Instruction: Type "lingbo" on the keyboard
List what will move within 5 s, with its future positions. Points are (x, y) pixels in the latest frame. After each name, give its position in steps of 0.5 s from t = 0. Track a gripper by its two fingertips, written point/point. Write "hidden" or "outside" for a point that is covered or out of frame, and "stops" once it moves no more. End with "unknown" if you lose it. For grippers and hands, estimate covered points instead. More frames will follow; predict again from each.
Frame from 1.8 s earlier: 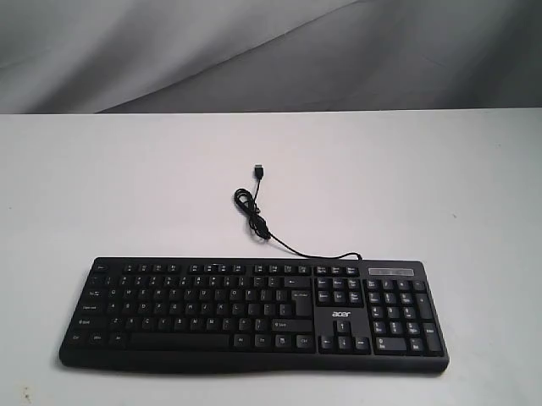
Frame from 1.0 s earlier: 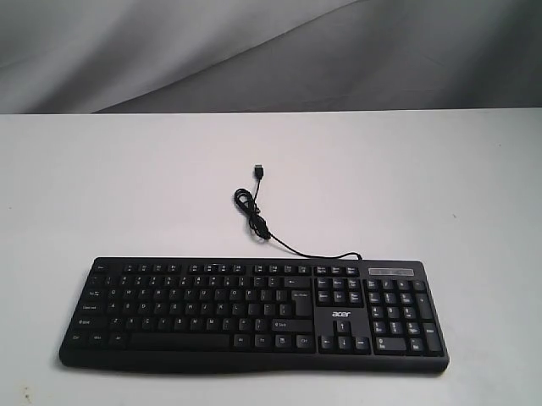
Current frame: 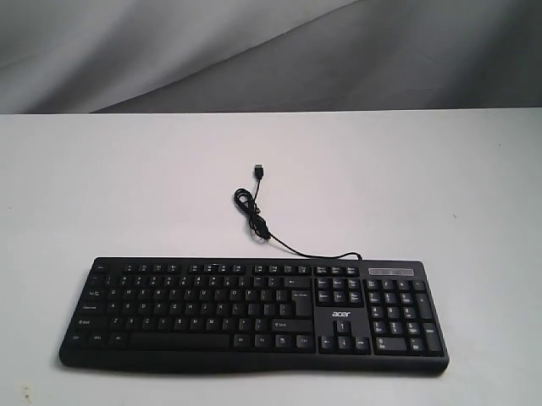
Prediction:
robot's right gripper: outside (511, 51)/(511, 51) (524, 80)/(524, 80) (242, 224)/(242, 224) (229, 280)/(229, 280) (228, 298)/(228, 298) (229, 310)/(229, 310) (228, 311)/(228, 311) (227, 305)/(227, 305) (215, 287)/(215, 287) (209, 283)/(209, 283)

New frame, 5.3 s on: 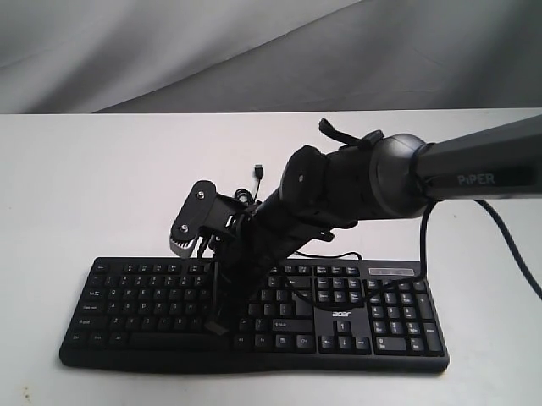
robot's right gripper: (210, 286)/(210, 286) (212, 292)/(212, 292) (212, 292)/(212, 292) (189, 312)/(189, 312) (189, 317)/(189, 317) (189, 316)/(189, 316) (189, 319)/(189, 319) (188, 322)/(188, 322) (184, 316)/(184, 316) (163, 302)/(163, 302) (164, 306)/(164, 306)

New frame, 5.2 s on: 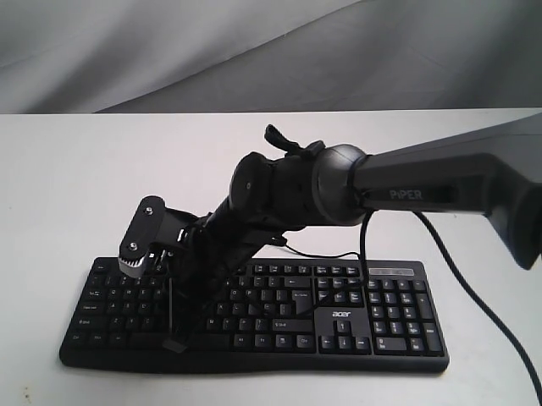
robot's right gripper: (165, 306)/(165, 306) (165, 305)/(165, 305) (165, 312)/(165, 312) (167, 318)/(167, 318) (167, 318)/(167, 318) (169, 319)/(169, 319) (171, 322)/(171, 322) (178, 296)/(178, 296) (222, 285)/(222, 285) stops

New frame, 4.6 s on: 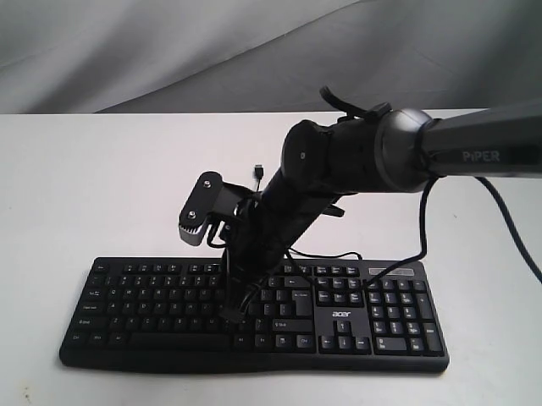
robot's right gripper: (225, 284)/(225, 284) (225, 287)/(225, 287) (225, 287)/(225, 287) (226, 294)/(226, 294) (220, 255)/(220, 255) (225, 77)/(225, 77) (240, 19)/(240, 19) outside outside outside outside

